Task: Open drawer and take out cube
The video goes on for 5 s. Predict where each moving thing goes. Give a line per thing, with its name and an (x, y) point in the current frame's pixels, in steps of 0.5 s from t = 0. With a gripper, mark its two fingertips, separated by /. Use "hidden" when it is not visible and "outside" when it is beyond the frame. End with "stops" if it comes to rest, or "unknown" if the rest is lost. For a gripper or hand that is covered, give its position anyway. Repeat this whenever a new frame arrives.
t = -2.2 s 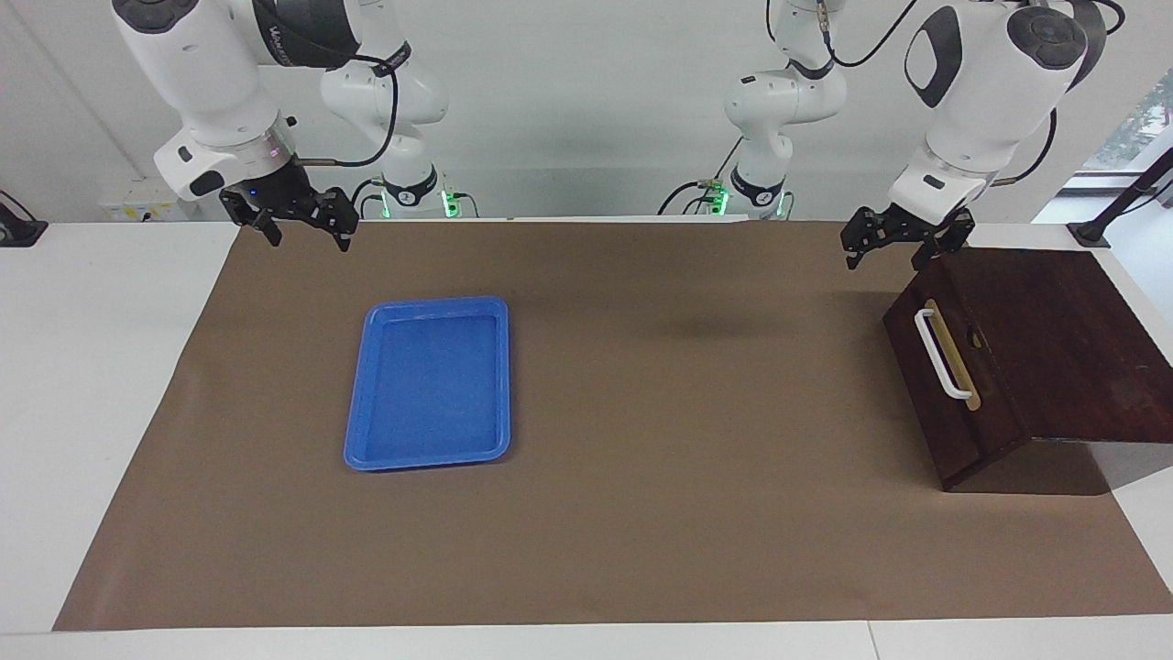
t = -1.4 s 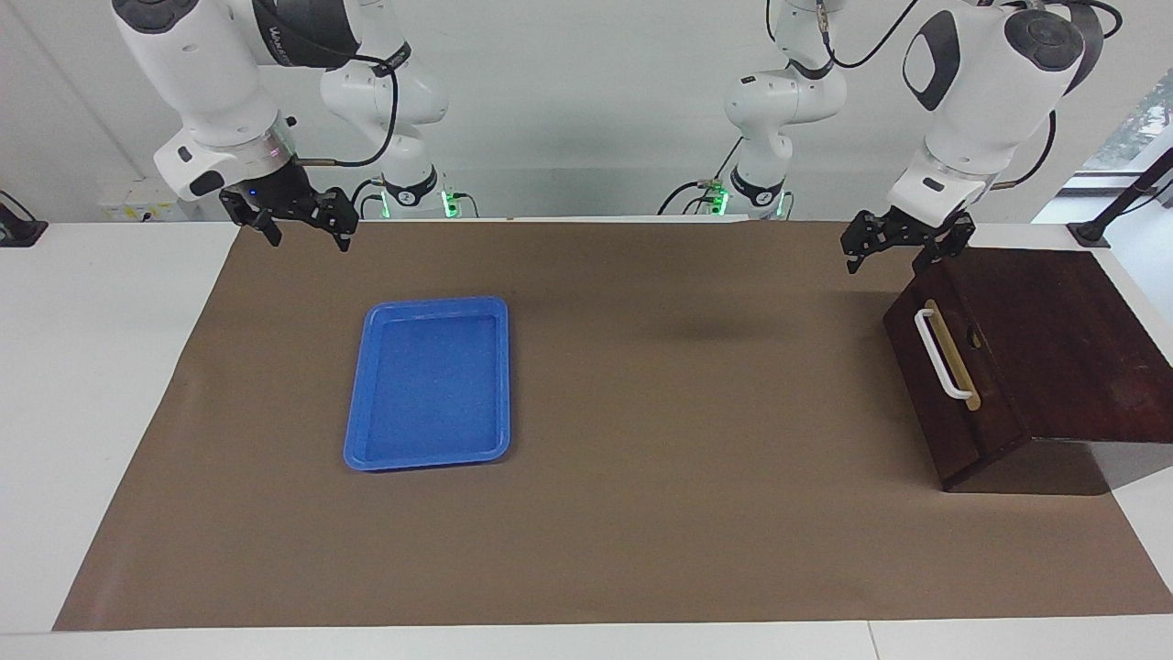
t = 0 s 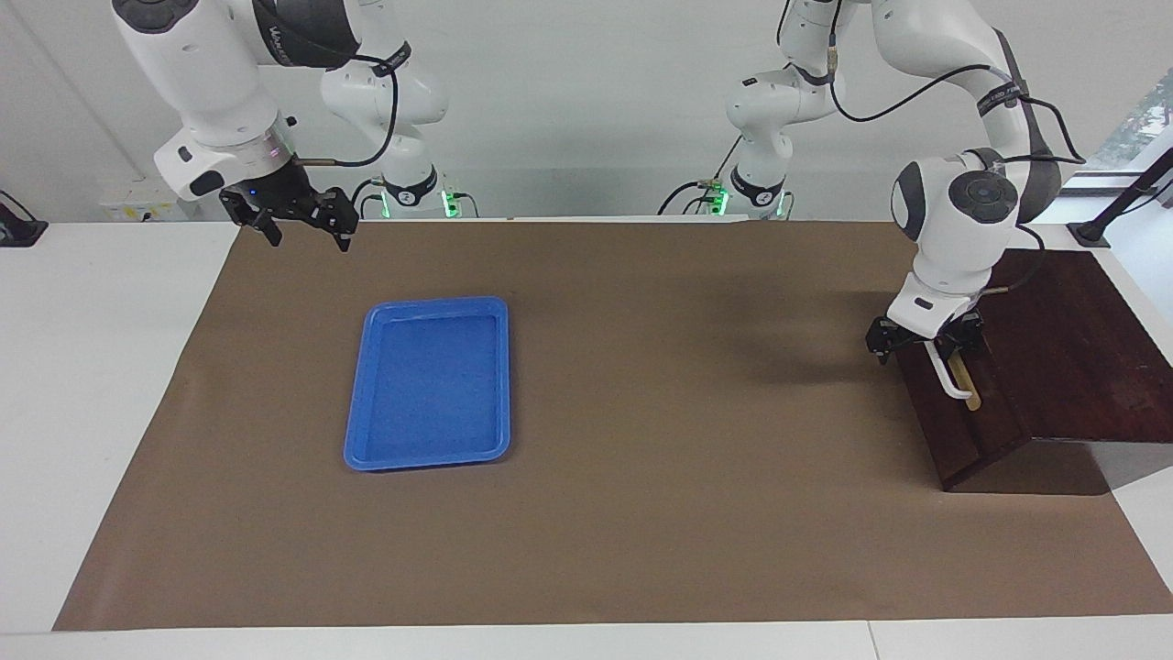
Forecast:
wooden drawer with white handle: (1006, 359) (1004, 359) (965, 361) (931, 361) stops
yellow cube: hidden hidden (942, 343) (907, 343) stops
robot's left gripper: (885, 360)/(943, 355) (878, 363)/(934, 358) (835, 365)/(892, 366) (800, 364)/(857, 368) (798, 358)/(856, 362) (814, 329)/(876, 329) (875, 311)/(932, 296) (904, 321)/(923, 281) (938, 331)/(927, 285) (937, 348)/(915, 303) (927, 350)/(903, 306)

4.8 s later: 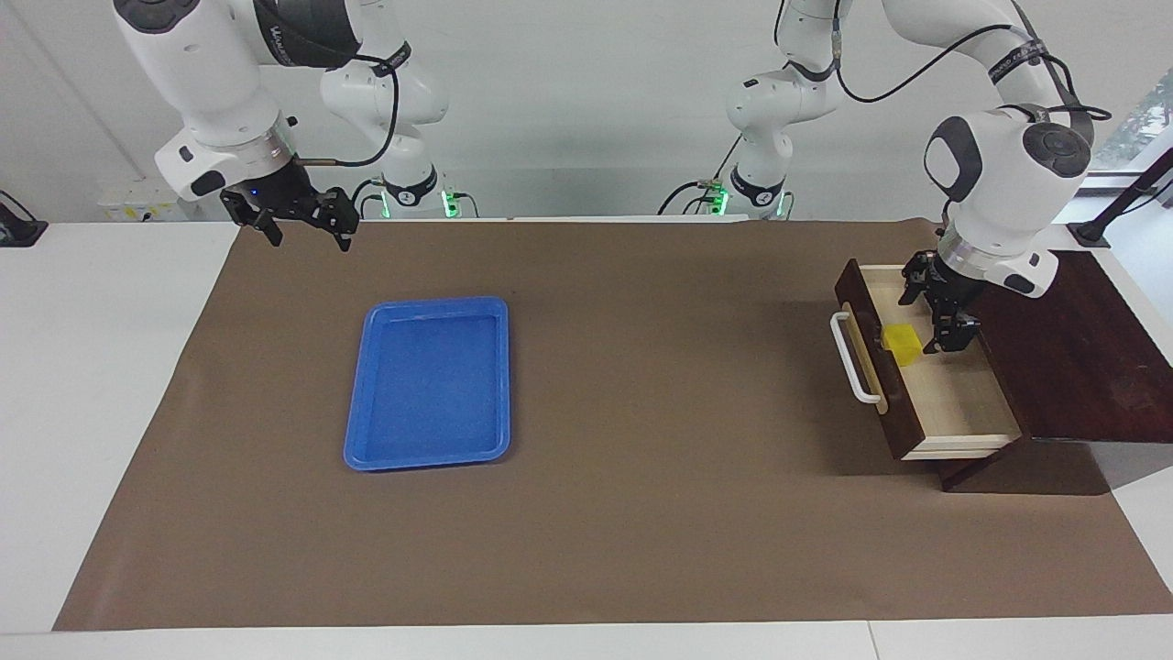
yellow cube: (902, 343) (900, 339) (898, 336) (900, 333) (893, 311) (753, 312) (679, 321) (666, 325) stops
robot's left gripper: (932, 349)/(907, 305) (922, 352)/(898, 308) (913, 350)/(897, 318) (920, 347)/(905, 321) (918, 323)/(904, 295) (772, 325)/(762, 297) (685, 336)/(678, 309) stops
robot's right gripper: (280, 241)/(344, 246) (280, 241)/(344, 246) (280, 242)/(343, 247) (279, 242)/(343, 247) (291, 242)/(352, 246) (350, 242)/(392, 262) (448, 281)/(470, 319) (546, 303)/(557, 347) (610, 315)/(618, 360) (634, 306)/(646, 351) (640, 302)/(653, 348)

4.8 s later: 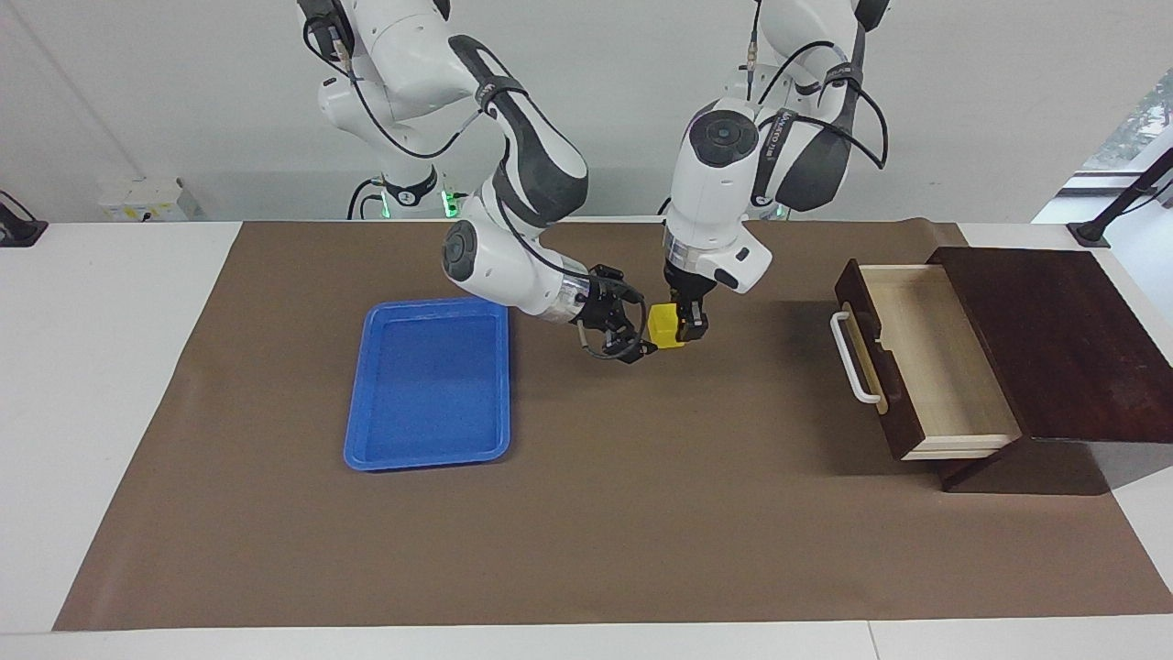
yellow cube: (667, 325) (667, 325) (667, 325) (666, 325) (665, 324) (663, 323) (662, 321) (659, 323) (598, 348) (502, 377) (442, 381)
robot's left gripper: (683, 340)/(677, 313) (683, 340)/(677, 313) (683, 339)/(677, 312) (683, 338)/(676, 311) (683, 338)/(677, 311) (680, 336)/(674, 310) (681, 336)/(674, 310) (688, 343)/(676, 296) (745, 362)/(733, 314) (840, 384)/(826, 336) (881, 382)/(867, 333)
robot's right gripper: (639, 302)/(652, 349) (646, 297)/(659, 343) (647, 297)/(661, 343) (655, 294)/(669, 339) (658, 301)/(670, 342) (661, 313)/(667, 340) (661, 313)/(667, 340) (655, 316)/(660, 344) (611, 335)/(613, 365) (498, 370)/(497, 401) (443, 373)/(442, 404)

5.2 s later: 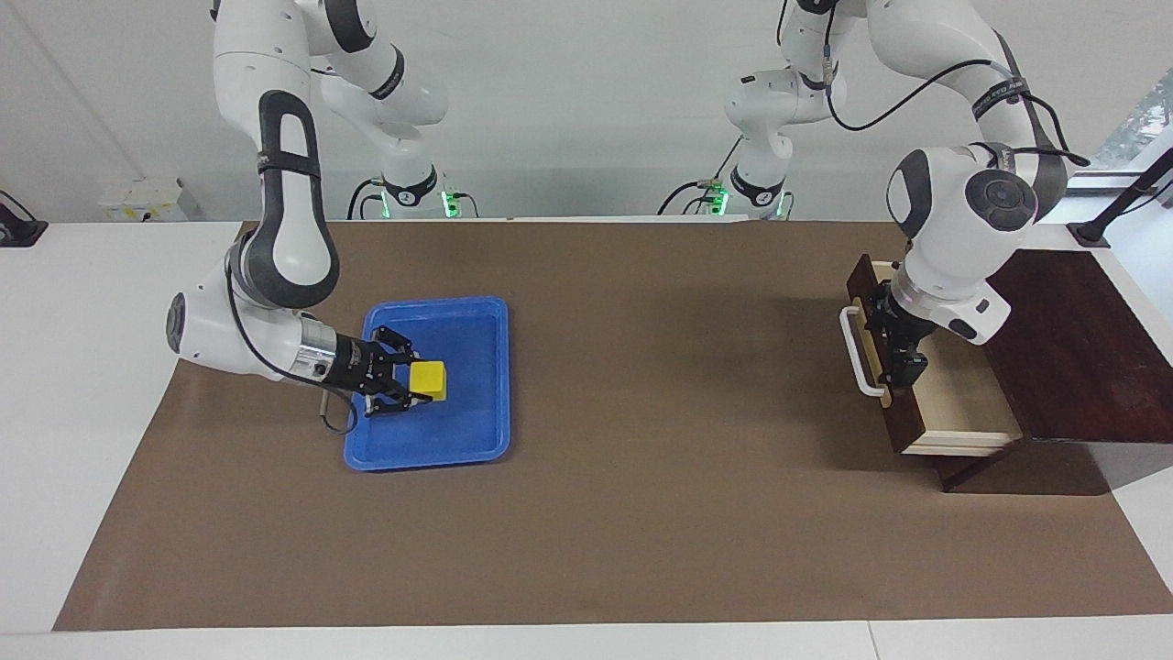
wooden drawer with white handle: (931, 358) (969, 356) (987, 357) (1005, 359) stops
yellow cube: (427, 379) (428, 366) (421, 363) (413, 360) (403, 351) stops
robot's left gripper: (886, 380)/(873, 331) (934, 376)/(916, 328) (960, 372)/(940, 325) (968, 371)/(948, 324) (971, 371)/(950, 324) (971, 350)/(958, 301) (908, 310)/(927, 270) (865, 278)/(918, 263) (855, 273)/(913, 266) (847, 265)/(908, 267) (847, 264)/(908, 265)
robot's right gripper: (431, 370)/(430, 399) (431, 355)/(432, 384) (424, 347)/(426, 374) (416, 350)/(417, 377) (405, 342)/(406, 368) (401, 336)/(403, 362) (397, 338)/(398, 363) (394, 331)/(394, 370) (384, 325)/(392, 367) (335, 301)/(375, 321) (290, 260)/(353, 262)

